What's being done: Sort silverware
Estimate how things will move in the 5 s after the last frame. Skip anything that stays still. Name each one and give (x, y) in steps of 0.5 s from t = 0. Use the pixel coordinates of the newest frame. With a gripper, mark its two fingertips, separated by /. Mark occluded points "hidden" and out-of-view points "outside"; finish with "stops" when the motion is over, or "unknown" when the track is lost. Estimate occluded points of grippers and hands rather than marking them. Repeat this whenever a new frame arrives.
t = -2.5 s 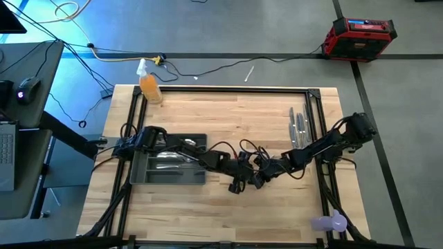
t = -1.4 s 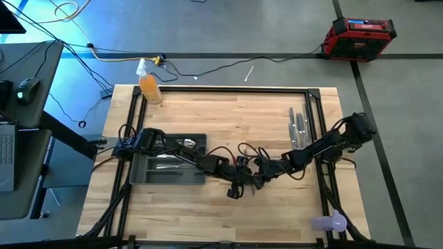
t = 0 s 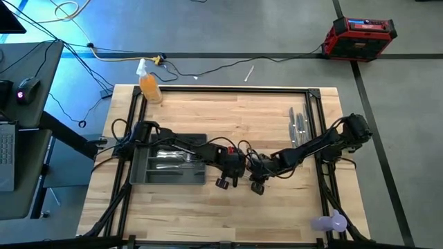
silver table knife: (243, 169) (219, 168) (195, 167) (176, 166) stops
silver table knife: (293, 144) (293, 144) (293, 144) (293, 144) (293, 144) (293, 144) (293, 144) (292, 144) (282, 150) (265, 163) (263, 164)
robot's left gripper: (235, 172)/(235, 172) (224, 161)/(224, 161) (176, 164)/(176, 164) (161, 165)/(161, 165) (164, 162)/(164, 168) (172, 152)/(174, 159) (185, 158)/(186, 165) (195, 156)/(196, 164) (224, 157)/(224, 162) (243, 170)/(242, 174) (244, 163)/(243, 166)
robot's right gripper: (250, 180)/(250, 179) (252, 189)/(253, 181) (253, 193)/(255, 183) (249, 186)/(252, 177) (249, 185)/(252, 175) (265, 171)/(269, 162) (289, 146)/(296, 141) (290, 149)/(297, 146) (272, 158)/(279, 155) (260, 173)/(264, 169) (261, 167)/(266, 163)

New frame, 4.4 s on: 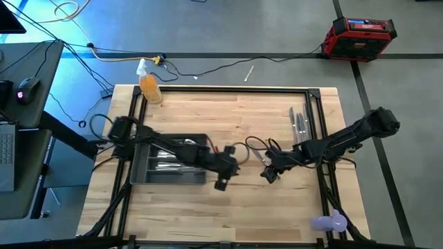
silver table knife: (265, 163) (264, 162) (260, 170) (255, 176) (254, 177) (251, 181) (253, 174) (254, 168) (248, 165) hidden hidden
robot's left gripper: (240, 170)/(239, 174) (245, 163)/(244, 167) (243, 165)/(242, 168) (240, 169)/(240, 173) (238, 172)/(238, 172) (241, 170)/(241, 170) (241, 169)/(241, 169) (238, 170)/(238, 170) (249, 171)/(249, 173) (252, 165)/(252, 172) (252, 169)/(252, 169)
robot's right gripper: (260, 175)/(264, 171) (264, 165)/(269, 161) (251, 174)/(255, 169) (249, 170)/(254, 166) (243, 174)/(248, 169) (240, 177)/(244, 172) (245, 169)/(245, 169) (245, 158)/(245, 158) stops

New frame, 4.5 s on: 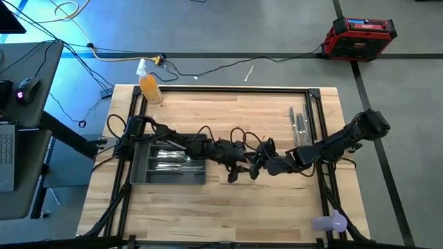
robot's left gripper: (252, 165)/(252, 171) (251, 169)/(251, 169) (231, 160)/(231, 161) (179, 161)/(179, 161) (167, 164)/(167, 164) (160, 160)/(160, 164) (172, 140)/(174, 144) (197, 150)/(198, 155) stops
robot's right gripper: (244, 154)/(244, 154) (244, 157)/(244, 157) (251, 160)/(253, 152) (251, 161)/(254, 152) (250, 162)/(253, 153) (251, 162)/(254, 153) (265, 142)/(271, 137) (284, 126)/(291, 124) (289, 121)/(289, 121) (293, 124)/(293, 124) (296, 126)/(296, 126)

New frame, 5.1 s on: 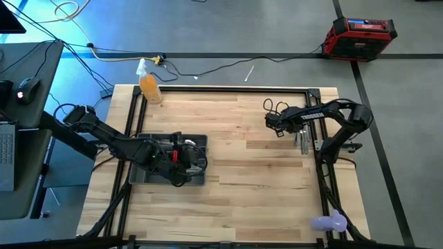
silver table knife: (296, 127) (293, 130) (290, 133) (284, 138) (266, 148) (253, 156) hidden hidden hidden (249, 157) (247, 157)
robot's left gripper: (197, 150)/(198, 155) (204, 153)/(205, 158) (206, 155)/(207, 160) (207, 155)/(208, 159) (215, 155)/(216, 160) (243, 145)/(243, 145) (245, 141)/(245, 141) (237, 160)/(237, 160) (235, 171)/(235, 171) (237, 172)/(236, 172) (243, 171)/(243, 171)
robot's right gripper: (296, 127)/(296, 127) (288, 139)/(288, 139) (296, 134)/(296, 134) (279, 144)/(279, 144) (258, 161)/(258, 161) (267, 165)/(267, 165) (266, 159)/(266, 159) (257, 154)/(257, 154) (251, 156)/(251, 156) (249, 163)/(253, 159) (246, 165)/(250, 162)

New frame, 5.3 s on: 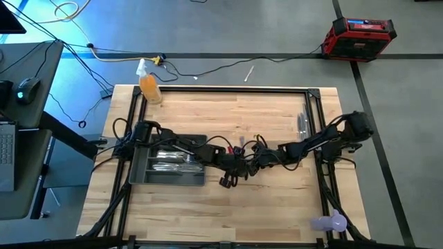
robot's left gripper: (243, 168)/(243, 168) (242, 168)/(242, 168) (241, 171)/(241, 171) (243, 171)/(243, 171) (243, 170)/(243, 170) (242, 168)/(242, 168) (242, 169)/(242, 169) (235, 169)/(234, 169) (234, 157)/(232, 163) (230, 162)/(230, 163) (212, 158)/(212, 158)

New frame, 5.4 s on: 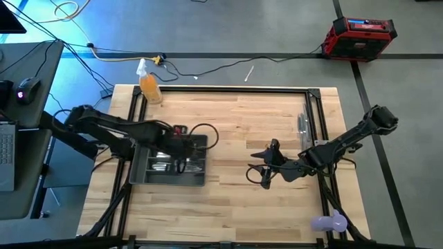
silver table knife: (301, 133) (301, 133) (301, 133) (301, 133) (301, 133) (301, 133) (302, 135) (302, 136) (294, 137) (284, 139) (282, 140)
robot's left gripper: (188, 153)/(188, 153) (168, 167)/(168, 167) (164, 165)/(163, 166) (163, 150)/(163, 155) (197, 143)/(198, 148) (201, 143)/(201, 148) stops
robot's right gripper: (248, 164)/(251, 156) (248, 162)/(251, 155) (248, 162)/(251, 154) (252, 153)/(256, 146) (289, 135)/(293, 133) (305, 138)/(305, 138) (300, 142)/(300, 142) (302, 142)/(302, 142) (306, 146)/(306, 146) (285, 149)/(285, 149) (273, 143)/(273, 143)

